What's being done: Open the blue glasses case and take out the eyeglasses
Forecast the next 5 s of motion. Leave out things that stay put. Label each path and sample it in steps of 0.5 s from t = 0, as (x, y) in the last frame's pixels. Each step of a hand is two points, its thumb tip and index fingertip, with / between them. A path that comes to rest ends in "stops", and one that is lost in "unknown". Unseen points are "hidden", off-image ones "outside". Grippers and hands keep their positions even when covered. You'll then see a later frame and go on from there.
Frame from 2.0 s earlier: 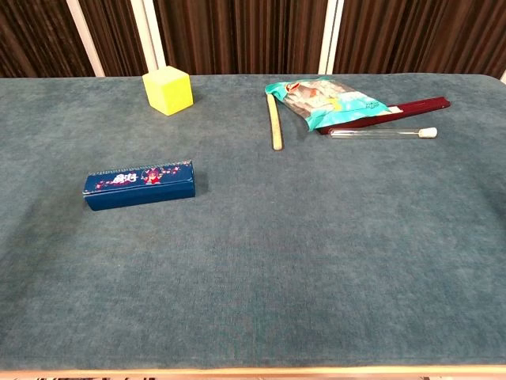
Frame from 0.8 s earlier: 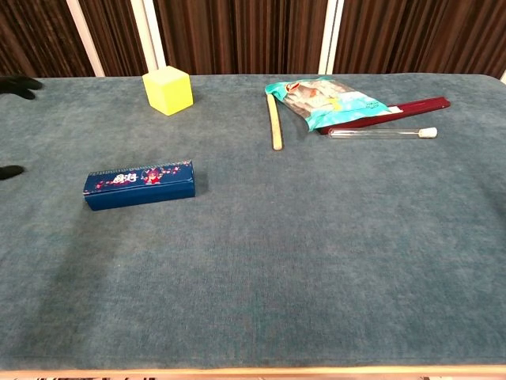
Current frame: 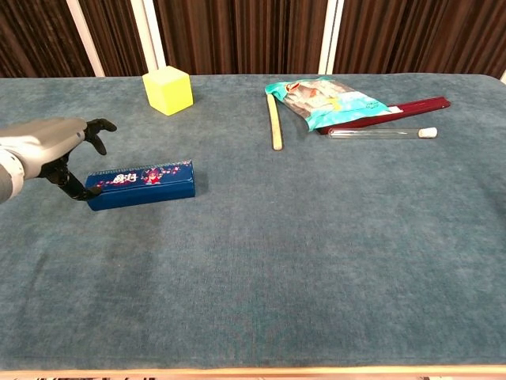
blue glasses case: (140, 185) (140, 185) (140, 185) (138, 182) (140, 184) (141, 177) (142, 175) (142, 177) (142, 178) (141, 179) (137, 186)
five-fingered robot hand: (100, 190)/(104, 154) (103, 198)/(105, 168) (103, 194)/(104, 170) (101, 185)/(104, 167) (100, 176)/(104, 166) (80, 148)/(79, 133) (66, 136)/(77, 96) (57, 172)/(86, 126) (55, 210)/(90, 175) (64, 217)/(97, 181) (80, 226)/(112, 193)

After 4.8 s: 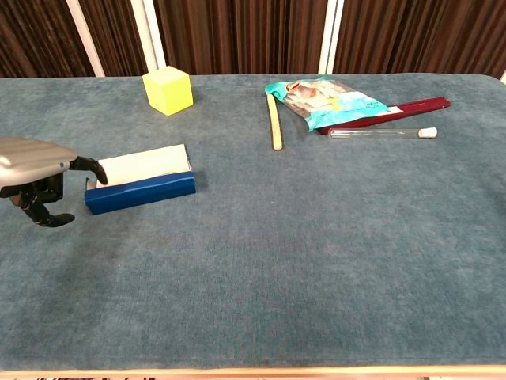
blue glasses case: (141, 180) (129, 200) (123, 218) (135, 229) (135, 229) (133, 233) stops
wire-rimmed eyeglasses: hidden hidden (148, 206) (159, 208) (158, 208) (151, 209) (139, 210) stops
five-fingered robot hand: (74, 217)/(105, 183) (92, 243)/(127, 212) (116, 253)/(154, 220) (153, 207)/(188, 159) (136, 203)/(166, 162) (106, 209)/(131, 178) (70, 219)/(94, 189) (96, 196)/(110, 174) (117, 192)/(125, 177) (130, 196)/(135, 185) (134, 200)/(138, 188)

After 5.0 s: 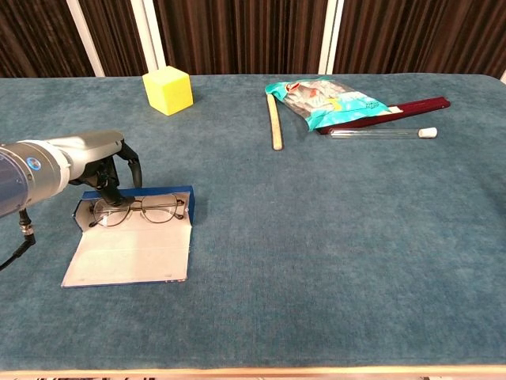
blue glasses case: (131, 237) (130, 237) (123, 218) (112, 199) (86, 191) (76, 194) (79, 193) stops
wire-rimmed eyeglasses: (137, 210) (137, 211) (128, 192) (116, 174) (84, 180) (56, 237) stops
five-fingered robot hand: (134, 199)/(138, 188) (134, 200)/(139, 190) (125, 180)/(131, 170) (113, 159)/(119, 150) (85, 151)/(92, 141) (75, 157)/(81, 146) (72, 158)/(78, 143) (54, 186)/(60, 172) (52, 220)/(56, 210) (56, 229)/(59, 220) (57, 233)/(59, 225)

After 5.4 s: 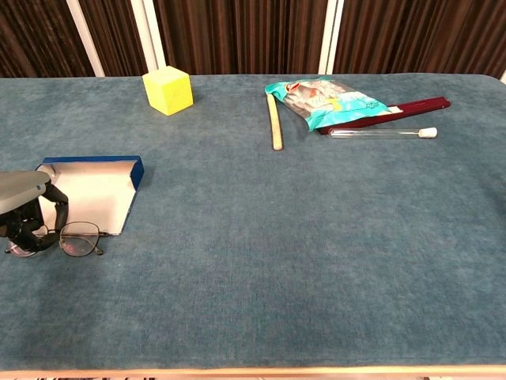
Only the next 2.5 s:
wire-rimmed eyeglasses: (56, 239) (87, 219) (145, 205) (191, 210) (199, 214) (199, 214)
five-fingered robot hand: (58, 236)/(59, 230) (86, 216)/(86, 211) (142, 203)/(144, 198) (186, 206)/(189, 192) (159, 202)/(167, 167) (39, 165)/(49, 118)

